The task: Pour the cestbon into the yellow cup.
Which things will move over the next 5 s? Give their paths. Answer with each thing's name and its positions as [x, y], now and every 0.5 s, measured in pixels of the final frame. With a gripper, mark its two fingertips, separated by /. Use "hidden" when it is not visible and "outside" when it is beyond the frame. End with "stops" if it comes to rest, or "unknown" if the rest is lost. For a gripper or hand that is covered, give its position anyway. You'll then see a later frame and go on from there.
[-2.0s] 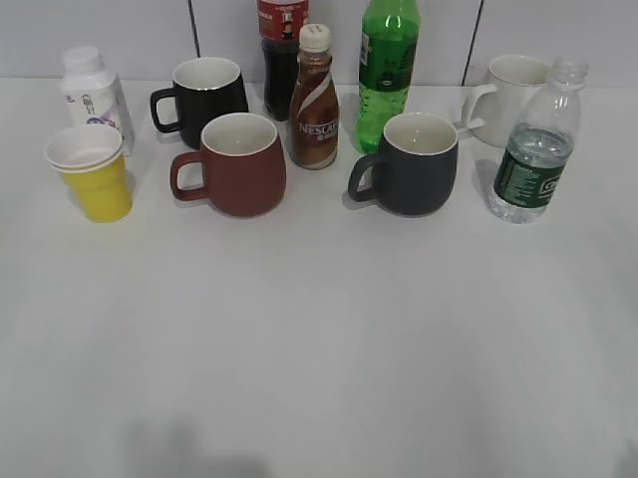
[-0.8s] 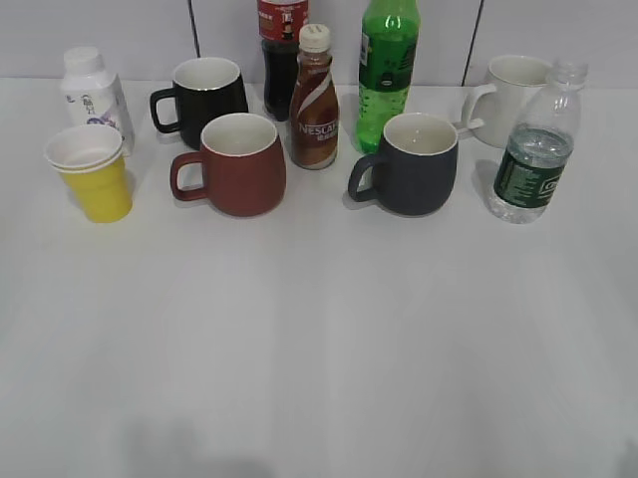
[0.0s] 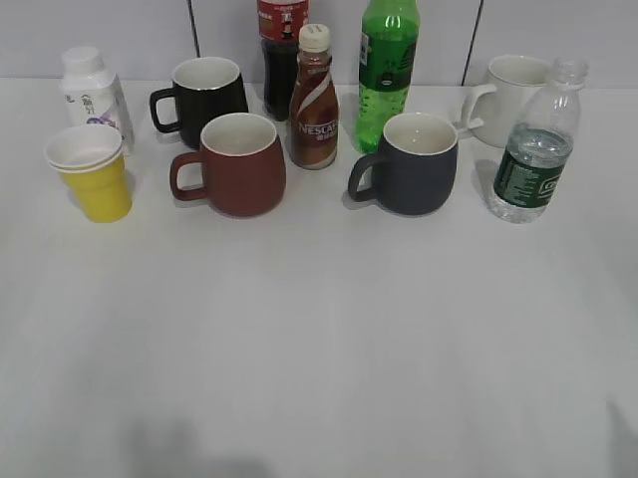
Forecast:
yellow paper cup: [93, 172] [93, 172] [93, 172] [93, 172] [93, 172] [93, 172] [93, 172] [95, 171] [102, 162] [77, 189] [90, 212]
robot's left gripper: outside outside outside outside outside/[20, 214] [28, 220]/[86, 224] [69, 198]/[122, 201] [89, 174]/[138, 177] [104, 175]/[140, 178] [82, 194]/[120, 198] [101, 222]/[137, 235]
robot's right gripper: outside outside outside outside outside outside outside outside outside [561, 189]/[617, 176] [521, 186]/[586, 181]

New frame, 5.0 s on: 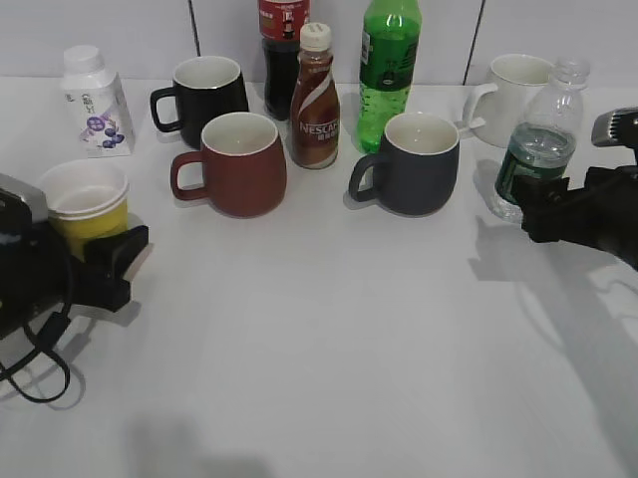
yellow paper cup: [90, 212] [123, 222] [161, 248] [195, 245] [233, 215] [290, 221] [311, 225] [313, 229] [315, 232] [315, 216] [317, 222]
clear water bottle with green label: [539, 146] [540, 146] [540, 145] [536, 148] [498, 156] [443, 147] [421, 136] [418, 124] [414, 112] [411, 111] [408, 116]
dark gray mug: [410, 164] [410, 164] [410, 164] [410, 164] [408, 163] [403, 158] [401, 155] stops
robot's left gripper: [101, 222]/[137, 235] [148, 233]/[178, 254] [185, 255]/[210, 283] [227, 265]/[251, 296] [265, 225]/[289, 253] [320, 242]/[343, 274] [319, 242]/[342, 274] [320, 243]/[343, 275] [325, 246]/[348, 280] [329, 230]/[351, 265] [332, 243]/[353, 280]
robot's right gripper: [521, 186]/[586, 181] [507, 195]/[568, 191] [492, 165]/[544, 161] [506, 161]/[548, 160] [456, 183]/[494, 159] [399, 181]/[430, 142] [372, 149]/[398, 105] [383, 123]/[409, 75] [387, 122]/[408, 72] stops

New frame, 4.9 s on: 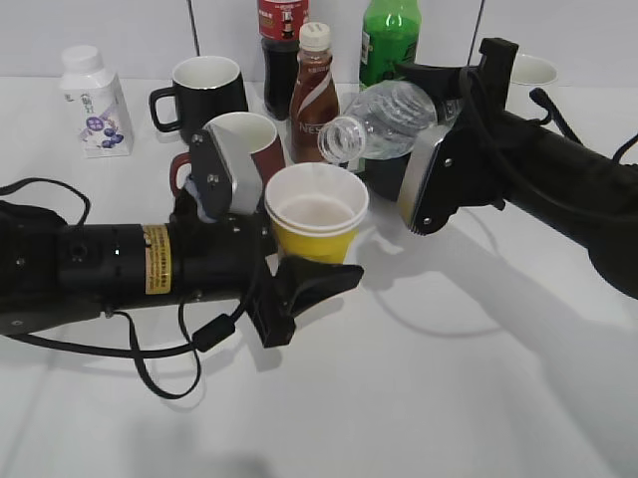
yellow paper cup: [316, 220] [319, 227] [320, 231] [320, 235] [320, 236] [320, 236] [320, 236] [321, 235] [321, 234] [284, 205] [208, 162]
clear water bottle with green label: [409, 115] [406, 120] [405, 122] [405, 124] [405, 124] [405, 124] [405, 123] [407, 118] [408, 113] [397, 97] [388, 53]
robot's left gripper: [330, 238]/[352, 274] [333, 246]/[353, 284] [333, 247]/[353, 285] [333, 253]/[352, 291] [332, 254]/[351, 292] [331, 254]/[350, 293] [331, 254]/[350, 293] [331, 254]/[350, 293] [332, 253]/[351, 292] [324, 230]/[344, 266] [243, 177]/[267, 207]
robot's right gripper: [390, 120]/[404, 71] [392, 120]/[403, 71] [393, 120]/[401, 72] [394, 120]/[400, 72] [394, 119]/[400, 72] [395, 119]/[400, 72] [395, 117]/[399, 70] [395, 117]/[400, 70] [389, 120]/[403, 70] [359, 131]/[386, 82] [344, 65]/[380, 39]

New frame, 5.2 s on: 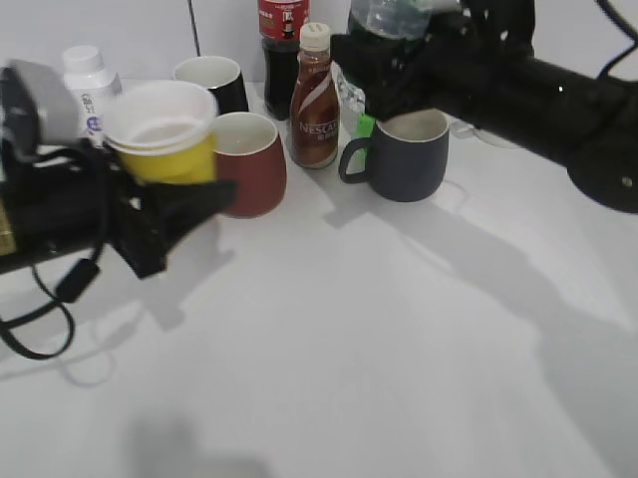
yellow paper cup: [167, 142] [123, 135] [78, 127] [68, 134] [96, 151] [104, 167] stops
clear water bottle with green label: [387, 27] [459, 46] [532, 64] [579, 67] [565, 86] [564, 87] [554, 101] [536, 127] [539, 140] stops
robot's left gripper: [198, 159]/[225, 186] [127, 146]/[161, 161] [80, 137]/[116, 147] [89, 155]/[125, 163] [114, 164]/[146, 172] [103, 169]/[147, 180] [97, 185]/[143, 195] [80, 205]/[128, 214] [69, 212]/[118, 225] [56, 213]/[106, 217] [38, 211]/[87, 209]
robot's right gripper: [343, 43]/[379, 25] [387, 54]/[427, 39] [474, 93]/[517, 88] [530, 93]/[575, 89] [521, 110]/[564, 106] [521, 110]/[564, 106] [510, 131]/[552, 126] [494, 154]/[532, 149] [491, 171]/[541, 166] [507, 198]/[560, 193] [521, 244]/[575, 239]

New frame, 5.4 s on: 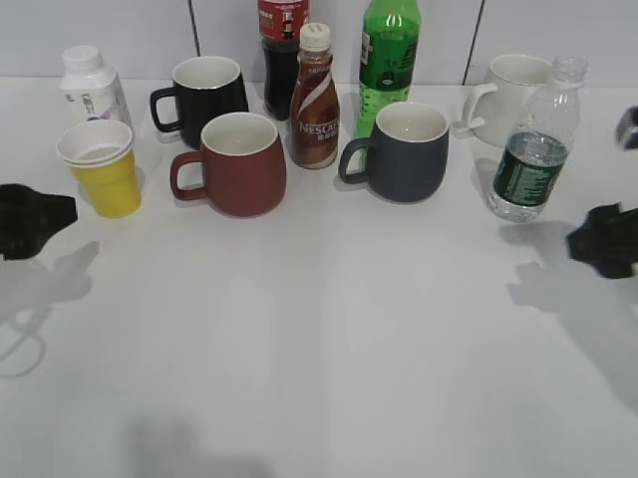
robot's left gripper: [16, 215]/[68, 209] outside outside outside outside outside outside stops
robot's right gripper: [574, 247]/[636, 240] outside outside outside outside outside outside stops

